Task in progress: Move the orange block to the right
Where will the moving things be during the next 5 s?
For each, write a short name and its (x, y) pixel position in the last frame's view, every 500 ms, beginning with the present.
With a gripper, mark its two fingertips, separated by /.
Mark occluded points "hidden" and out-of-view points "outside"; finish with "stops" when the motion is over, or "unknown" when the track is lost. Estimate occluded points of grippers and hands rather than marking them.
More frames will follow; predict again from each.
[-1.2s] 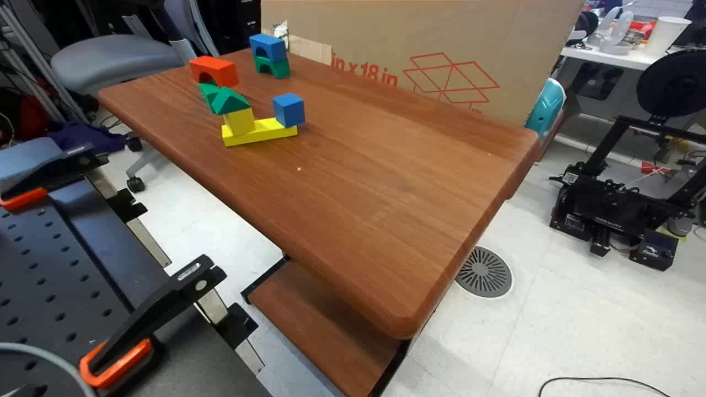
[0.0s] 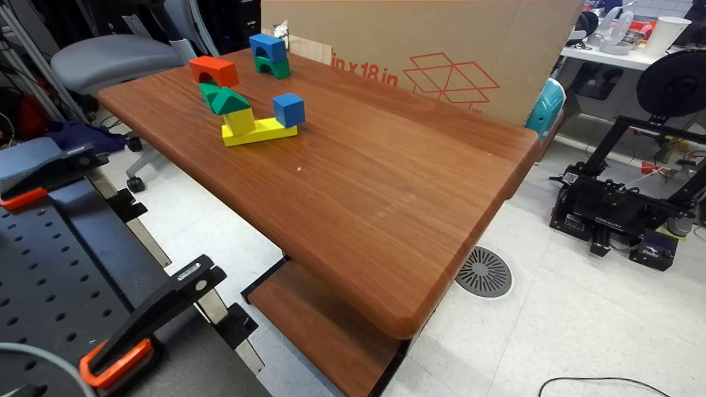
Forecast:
gripper: outside outside outside outside outside (205, 10)/(160, 6) (217, 42)/(175, 39) (226, 63)/(186, 60) (220, 77)/(191, 74) (216, 48)/(187, 47) outside

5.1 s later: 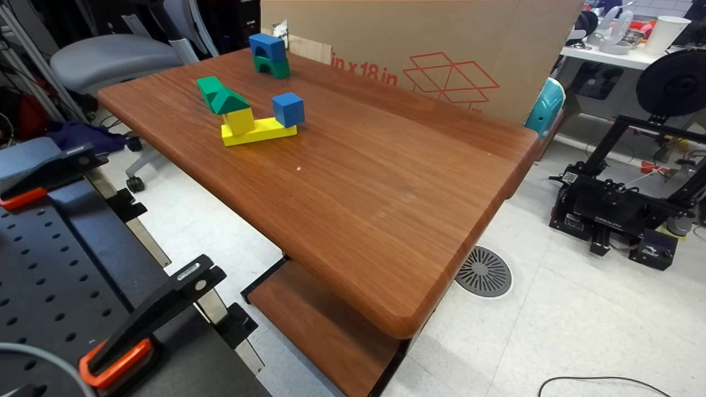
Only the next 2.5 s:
orange arch block: hidden (340, 23) (345, 85) (343, 114) stops
gripper: outside (358, 22)/(311, 23) (362, 95)/(321, 90) (360, 128)/(321, 121) (358, 110)/(309, 103) outside

